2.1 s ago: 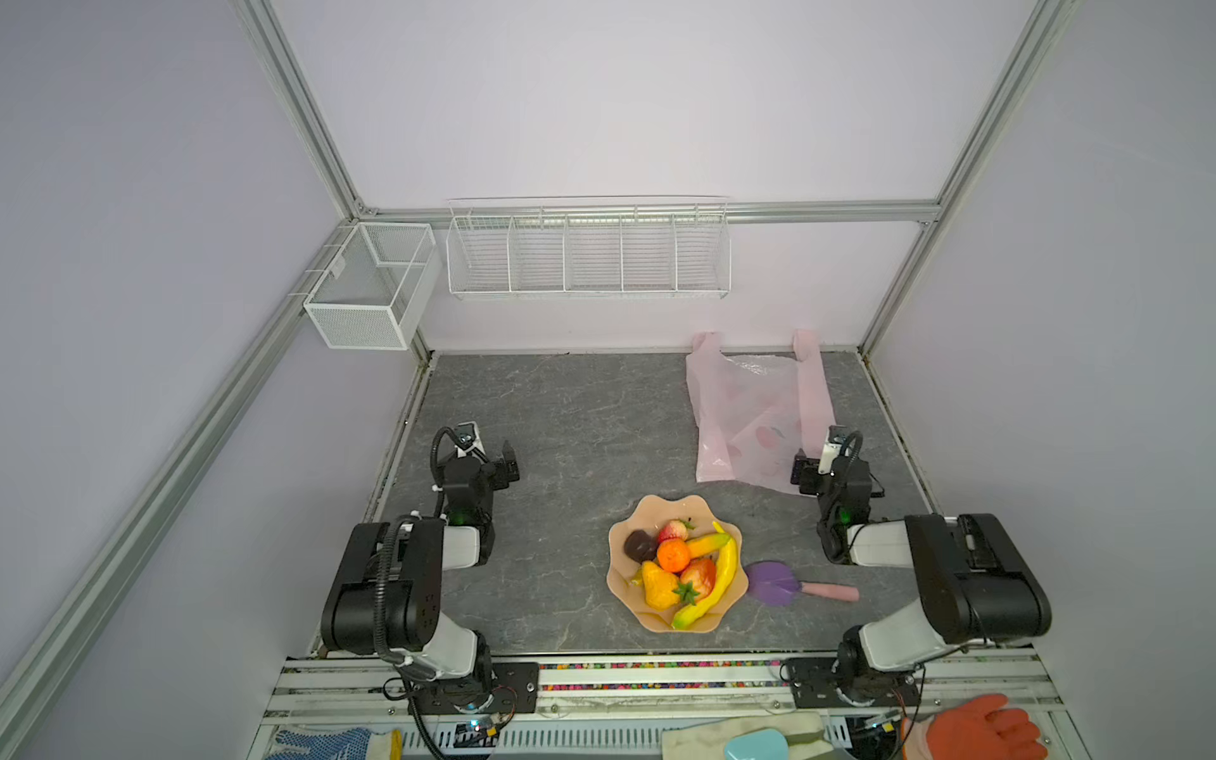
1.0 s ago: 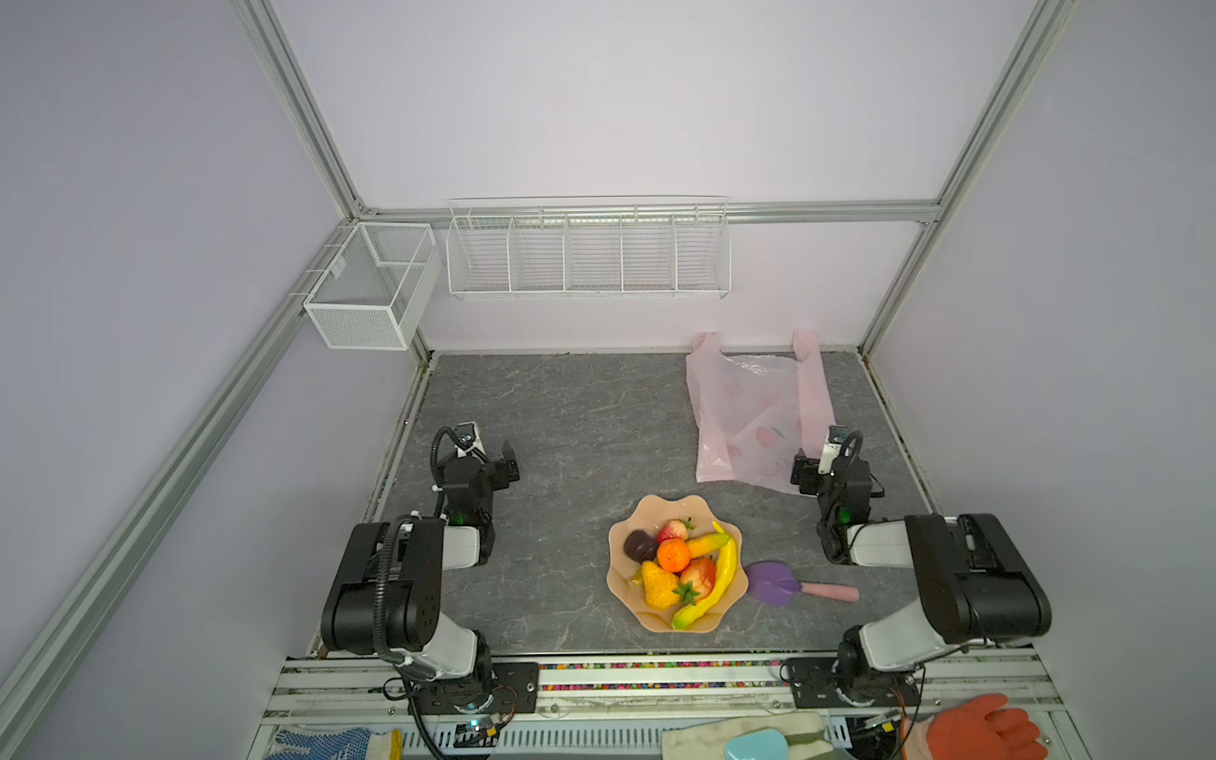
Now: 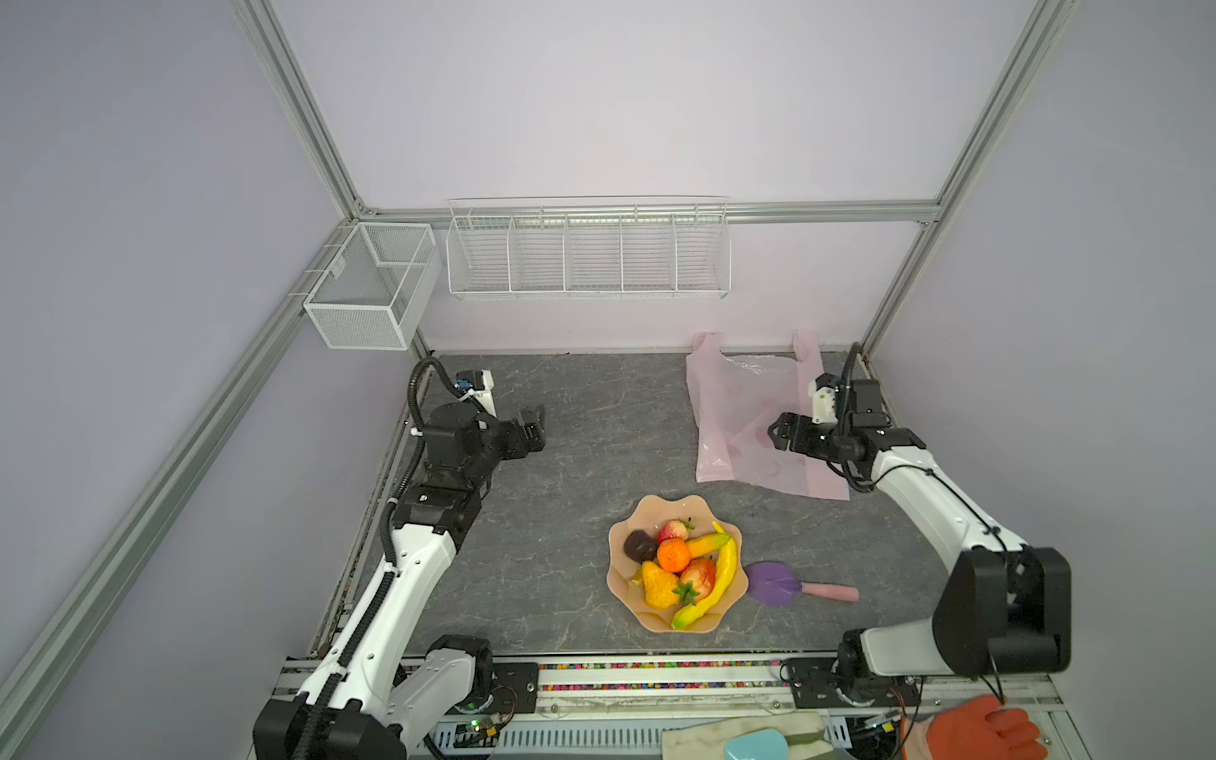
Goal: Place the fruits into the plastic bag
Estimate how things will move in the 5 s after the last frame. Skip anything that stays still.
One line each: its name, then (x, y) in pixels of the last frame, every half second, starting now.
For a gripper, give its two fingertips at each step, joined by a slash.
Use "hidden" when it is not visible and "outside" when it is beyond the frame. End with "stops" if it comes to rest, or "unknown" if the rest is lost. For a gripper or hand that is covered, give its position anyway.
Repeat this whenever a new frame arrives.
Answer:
pink plastic bag: (762, 418) (762, 418) (764, 419) (768, 429) (771, 444) (782, 450) (786, 454) (789, 464) (792, 471) (781, 472) (783, 479)
robot's left gripper: (492, 416)/(541, 409) (521, 447)/(567, 442) (524, 439)/(569, 433) (537, 432)/(579, 425) (568, 419)/(605, 411) (595, 408)/(631, 400) (649, 401)/(683, 397) (669, 415)/(693, 416) (680, 460)/(691, 462) (671, 439)/(688, 442) (653, 410)/(674, 414)
robot's right gripper: (772, 427)/(808, 435) (690, 415)/(725, 415) (698, 418)/(716, 414) (731, 451)/(732, 450) (751, 480)/(752, 480) (788, 493)/(802, 468) (788, 466)/(822, 438) (792, 418)/(837, 430) (730, 414)/(768, 430) (708, 433)/(746, 440) (707, 442)/(738, 446)

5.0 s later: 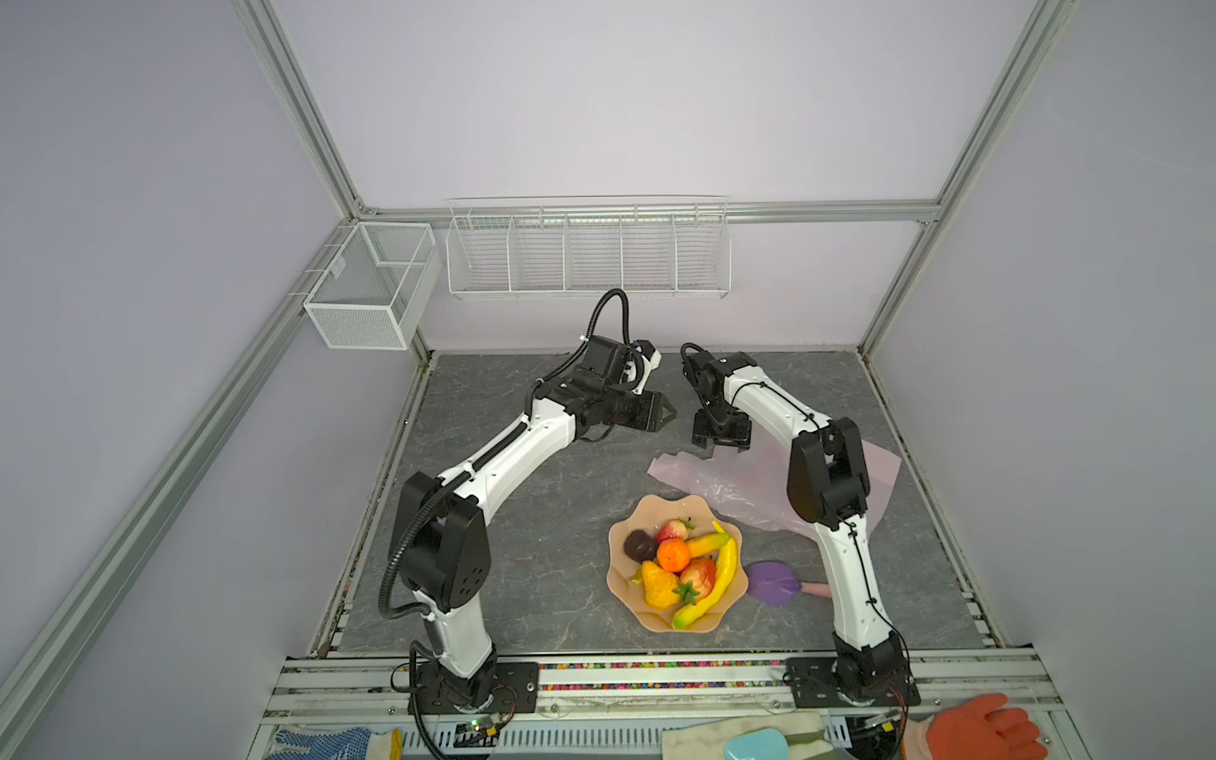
pink plastic bag: (783, 479) (782, 478) (774, 458) (740, 430) (719, 420) (708, 420) (711, 434) (708, 441) (707, 441) (712, 443) (719, 443)
robot's left gripper: (653, 410)/(674, 414) (619, 406)/(640, 409) (593, 409)/(614, 409) (574, 410)/(596, 408) (572, 406)/(597, 401) (606, 375)/(636, 368) (634, 374)/(664, 381) (643, 393)/(654, 398) (644, 409)/(646, 410) (644, 411)/(646, 412) (665, 430)/(667, 430)
robot's right gripper: (707, 442)/(738, 446) (734, 444)/(736, 444) (741, 401)/(742, 401) (715, 364)/(715, 363) (704, 359)/(704, 358) (725, 359)/(726, 357) (725, 394)/(725, 393) (725, 400)/(725, 398) (730, 397)/(769, 382) (663, 424)/(698, 443) (691, 432)/(714, 443)

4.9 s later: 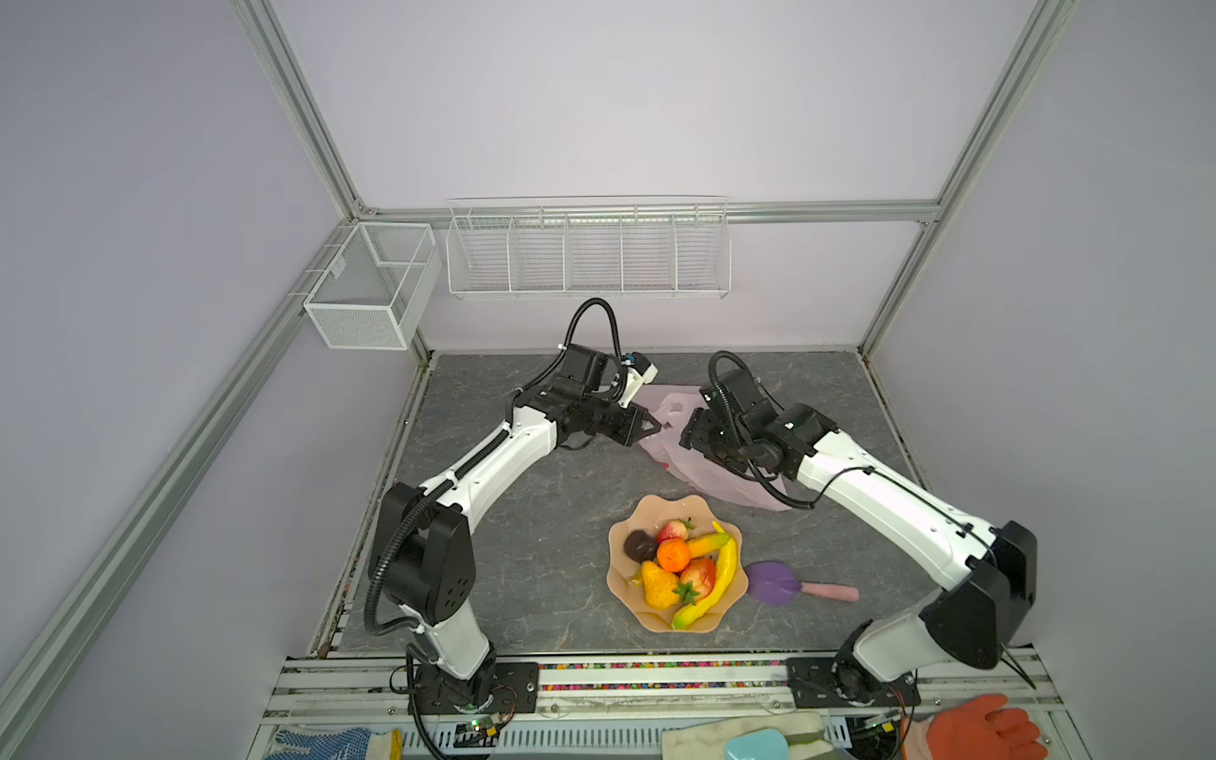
robot's left gripper: (658, 428)/(659, 428) (693, 430)/(703, 436) (649, 392)/(680, 401) (613, 459)/(650, 469) (596, 475)/(631, 489) (609, 482)/(611, 482) (645, 443)/(646, 443) (648, 435)/(650, 435) (644, 430)/(646, 430) (651, 412)/(652, 412) (652, 413)/(654, 413)
robot's right gripper: (683, 428)/(714, 445) (734, 422)/(736, 423) (762, 441)/(763, 441) (762, 448)/(763, 448) (763, 449)/(764, 449) (764, 449)/(768, 448) (775, 423)/(821, 420) (686, 434)/(731, 416) (706, 461)/(732, 451) (750, 480)/(788, 479) (736, 465)/(777, 491)

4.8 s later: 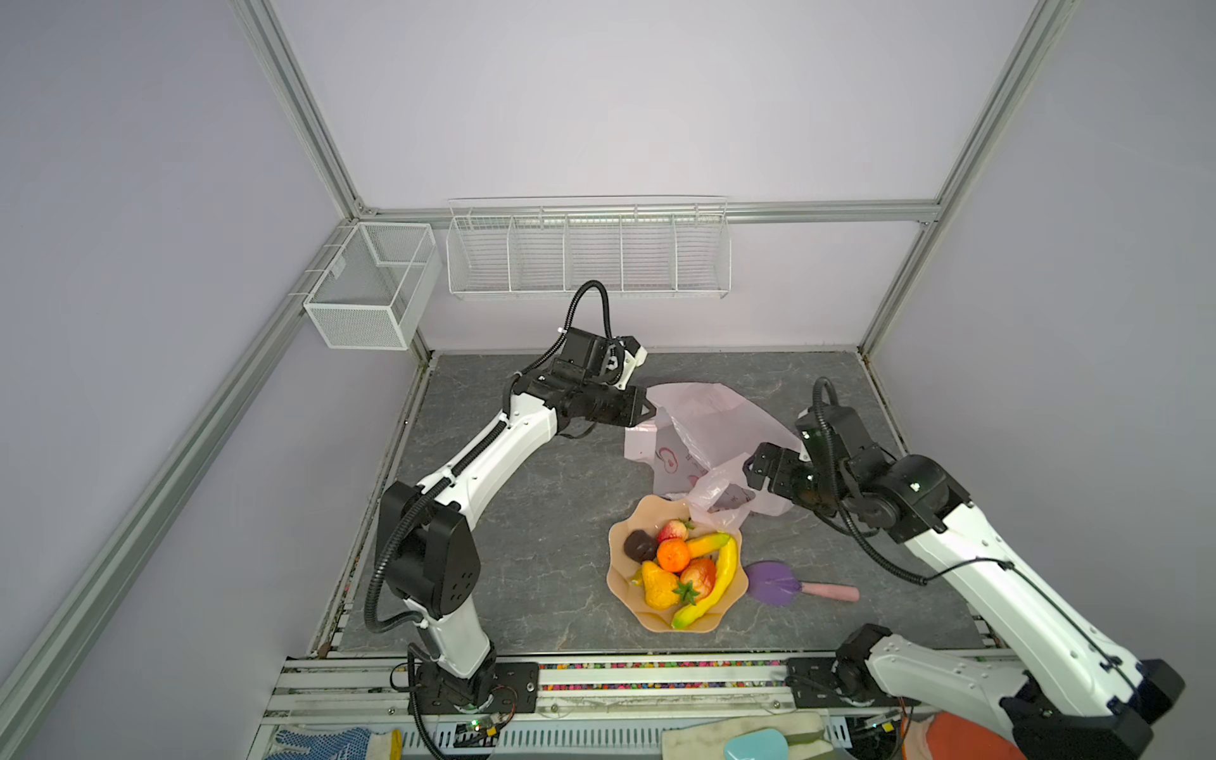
pink plastic bag: (712, 450) (714, 448) (719, 440) (741, 411) (745, 409) (739, 433) (736, 438) (734, 444) (730, 445) stops
robot's left gripper: (652, 412)/(654, 412) (652, 416)/(654, 416) (653, 413)/(654, 413) (677, 344)/(678, 344) (671, 381)/(672, 380) (672, 410)/(673, 410) (673, 407)/(674, 407) (673, 407)/(674, 408) (663, 411)/(665, 411) (658, 399)/(663, 400) (609, 385)/(651, 381)
robot's right gripper: (745, 462)/(792, 482) (749, 460)/(787, 488) (783, 465)/(789, 469) (817, 380)/(818, 381) (805, 438)/(807, 438) (794, 455)/(835, 458) (736, 430)/(779, 413) (726, 440)/(760, 411) (749, 433)/(768, 415) (760, 428)/(762, 428) (754, 423)/(755, 422)

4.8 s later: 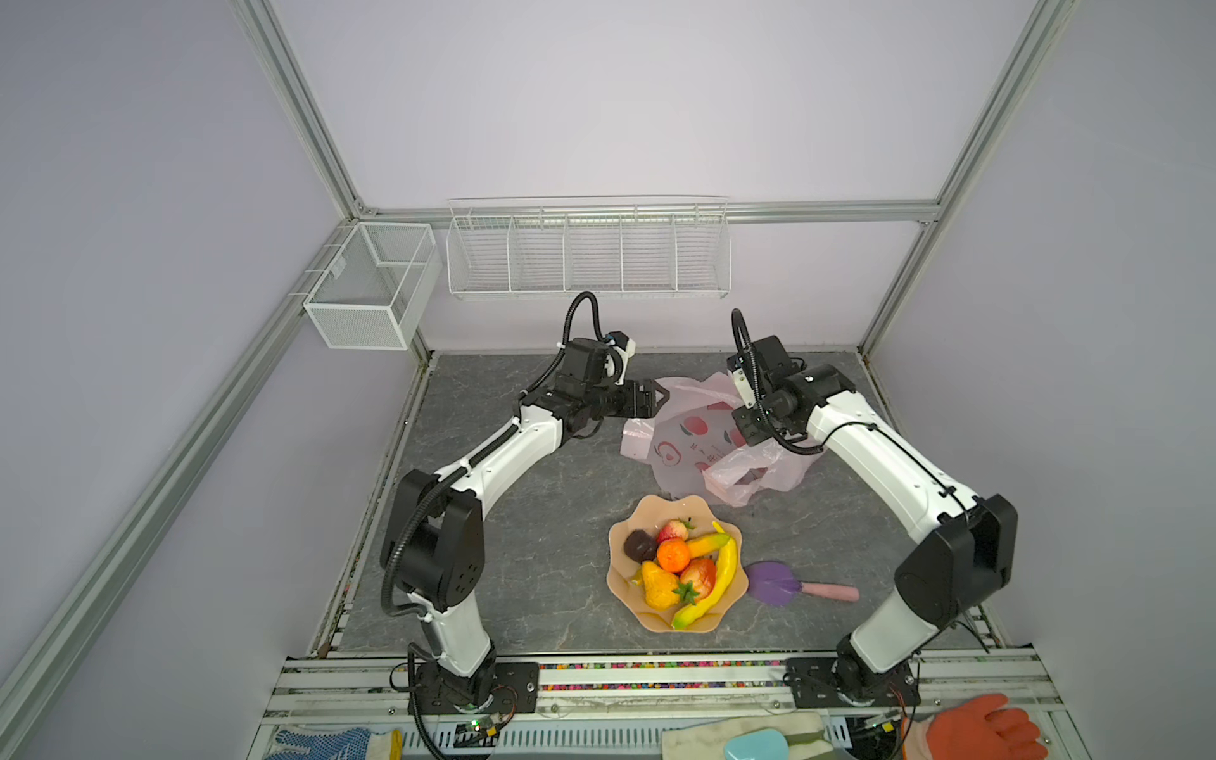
orange: (673, 555) (673, 555) (673, 555) (673, 555) (673, 555) (673, 555) (671, 556) (667, 539) (665, 511) (684, 500) (692, 506)
robot's left gripper: (633, 395)/(667, 396) (581, 389)/(628, 383) (638, 490)/(675, 502) (634, 527)/(670, 537) (663, 532)/(695, 544) (661, 539)/(693, 553) (663, 547)/(691, 561) (666, 539)/(690, 551) (655, 504)/(679, 509) (676, 490)/(699, 493) (684, 494)/(705, 506)

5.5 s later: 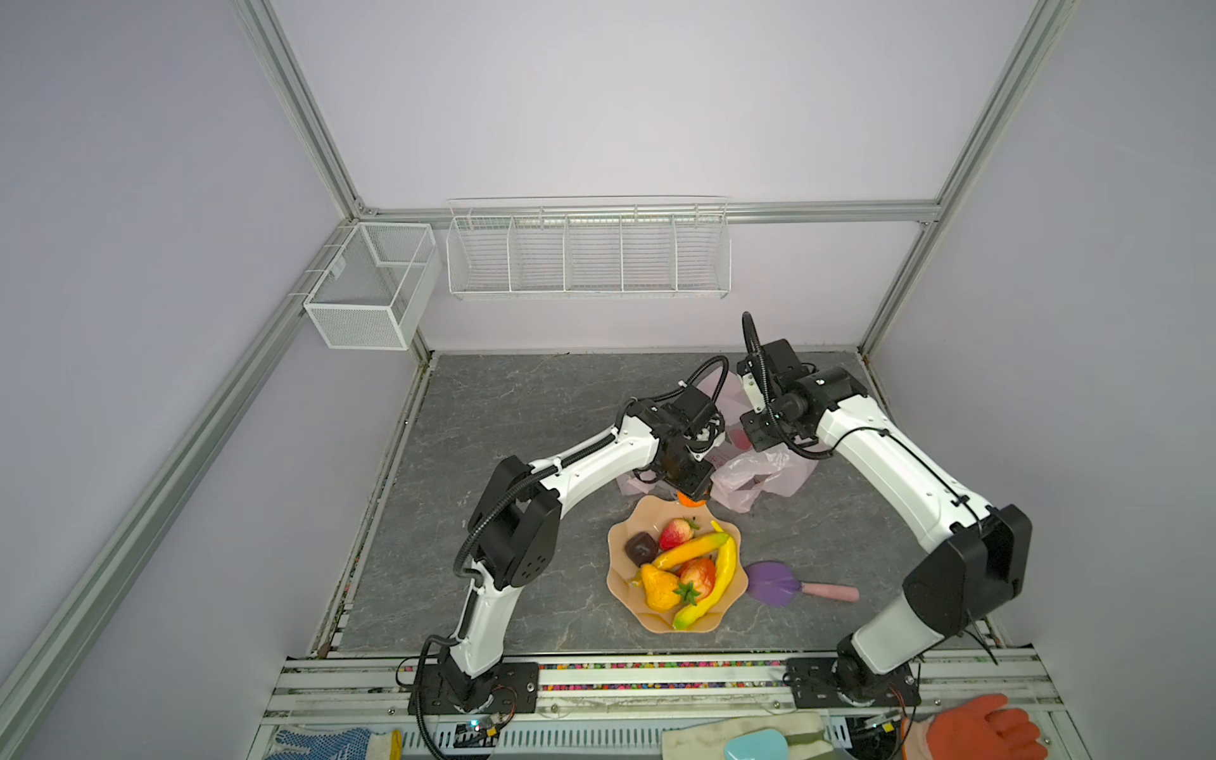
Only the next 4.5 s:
pink plastic bag: (733, 445) (743, 448) (752, 451) (760, 452) stops
orange: (692, 492) (703, 465) hidden hidden (741, 469) hidden hidden hidden hidden hidden
robot's left gripper: (687, 483)/(708, 495) (701, 457)/(722, 466) (723, 444)/(745, 447) (736, 457)/(758, 458) (731, 462)/(767, 462) (713, 426)/(752, 427) (674, 453)/(714, 461) (637, 501)/(676, 512) (636, 534)/(675, 545) (633, 536)/(672, 547)

